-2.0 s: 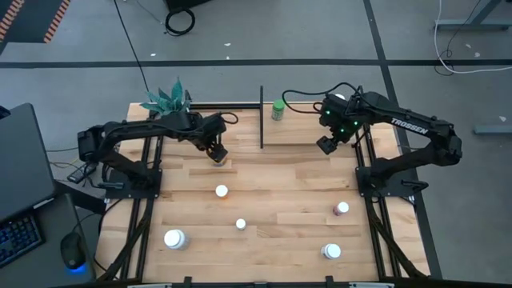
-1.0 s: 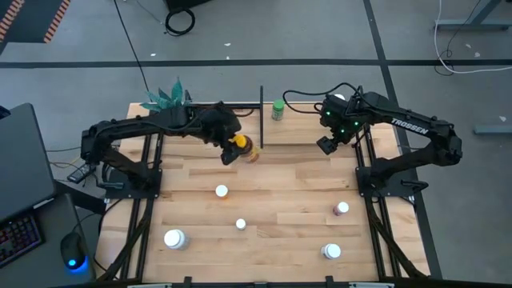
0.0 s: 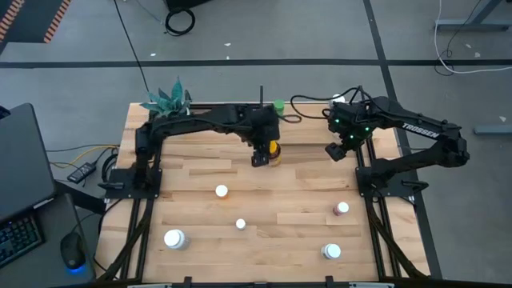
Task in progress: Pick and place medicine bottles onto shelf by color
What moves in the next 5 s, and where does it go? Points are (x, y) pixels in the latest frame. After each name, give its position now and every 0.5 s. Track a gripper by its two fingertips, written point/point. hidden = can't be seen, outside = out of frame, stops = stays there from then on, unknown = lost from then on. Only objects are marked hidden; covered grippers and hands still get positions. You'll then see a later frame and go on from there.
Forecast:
brown bottle with yellow cap: (273, 153) (273, 158) (273, 164) stops
robot's left gripper: (269, 143)/(270, 155) (273, 156)/(274, 167) (272, 154)/(273, 168) (256, 149)/(257, 164) (236, 141)/(237, 158) (207, 148)/(210, 164) (197, 149)/(200, 164) (196, 150)/(200, 165) (201, 152)/(204, 167) stops
robot's right gripper: (332, 159)/(343, 152) (333, 159)/(344, 152) (330, 157)/(340, 150) (314, 157)/(323, 149) (296, 169)/(303, 159) (277, 167)/(284, 156) (271, 168)/(281, 155) stops

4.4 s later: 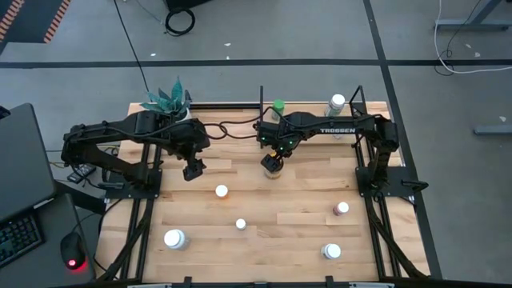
brown bottle with yellow cap: (274, 166) (273, 166) (273, 165) (271, 164) (269, 164) (269, 164) (276, 160) (287, 155) (295, 135) (303, 115) (308, 106)
robot's right gripper: (272, 165)/(282, 154) (271, 166)/(281, 155) (273, 168)/(283, 157) (269, 166)/(279, 156) (268, 168)/(278, 157) (266, 165)/(276, 153) (269, 162)/(275, 154) (283, 154)/(290, 144) (289, 130)/(296, 121) (300, 106)/(307, 99) (308, 107)/(316, 101)

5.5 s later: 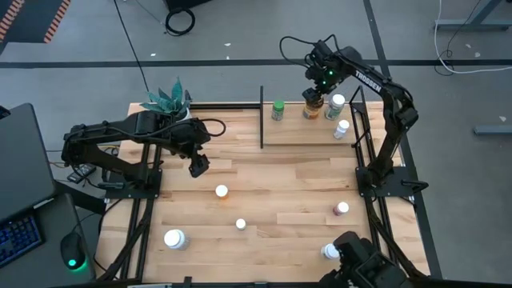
orange bottle with white cap: (222, 192) (222, 192) (222, 192) (222, 192) (222, 192) (222, 192) (222, 192) hidden hidden hidden (242, 181)
robot's left gripper: (203, 149)/(209, 163) (204, 149)/(211, 162) (204, 149)/(211, 162) (206, 151)/(210, 166) (207, 159)/(209, 174) (211, 175)/(211, 190) (222, 182)/(221, 197) (224, 185)/(224, 199) (224, 187)/(224, 198) (227, 182)/(228, 194) (248, 169)/(249, 180)
robot's right gripper: (310, 101)/(318, 96) (311, 102)/(319, 96) (311, 104)/(322, 97) (311, 99)/(324, 92) (290, 126)/(302, 116) (277, 162)/(290, 151) (293, 170)/(303, 155) (296, 159)/(306, 145) (298, 159)/(308, 144) (300, 158)/(310, 143) (307, 153)/(319, 140)

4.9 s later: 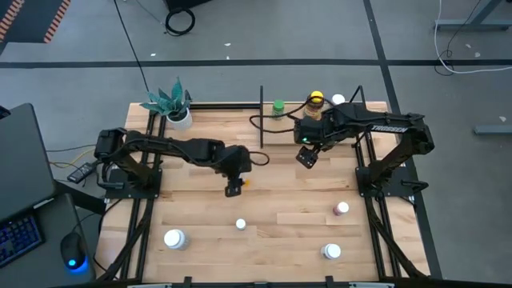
orange bottle with white cap: (242, 181) hidden hidden hidden hidden hidden (266, 174) (266, 174) hidden hidden (266, 174)
robot's left gripper: (244, 171)/(245, 183) (265, 163)/(265, 175) (268, 166)/(267, 177) (270, 166)/(269, 178) (269, 164)/(268, 181) (246, 167)/(244, 184) (225, 168)/(223, 182) (196, 173)/(197, 187) (199, 173)/(201, 187) stops
robot's right gripper: (306, 155)/(317, 141) (312, 150)/(323, 138) (313, 150)/(323, 139) (313, 150)/(323, 139) (312, 152)/(323, 141) (308, 161)/(318, 149) (305, 167)/(315, 155) (273, 174)/(281, 163) (264, 173)/(271, 159) (261, 177)/(271, 161) (262, 180)/(273, 166)

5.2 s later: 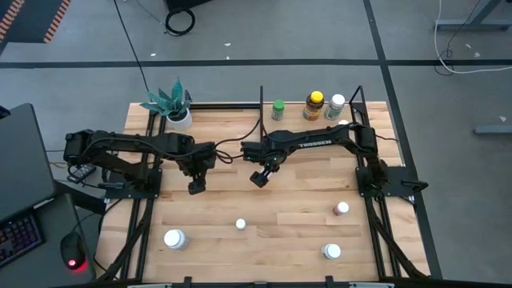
orange bottle with white cap: (266, 174) (266, 174) (266, 174) (266, 174) (267, 171) (271, 165) (276, 150) (279, 133) stops
robot's right gripper: (262, 182)/(273, 168) (260, 179)/(272, 167) (261, 178)/(272, 167) (262, 179)/(272, 169) (261, 179)/(270, 170) (266, 177)/(274, 169) (270, 155)/(278, 149) (272, 136)/(280, 130) stops

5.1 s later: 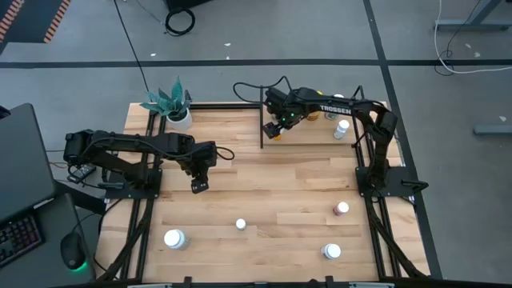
robot's right gripper: (273, 134)/(284, 127) (281, 131)/(294, 122) (287, 167)/(301, 156) (310, 192)/(328, 188) (332, 208)/(349, 206) (338, 207)/(355, 204) (335, 209)/(351, 206) (336, 210)/(345, 209) (323, 196)/(332, 194) (310, 152)/(318, 150) (306, 135)/(313, 130)

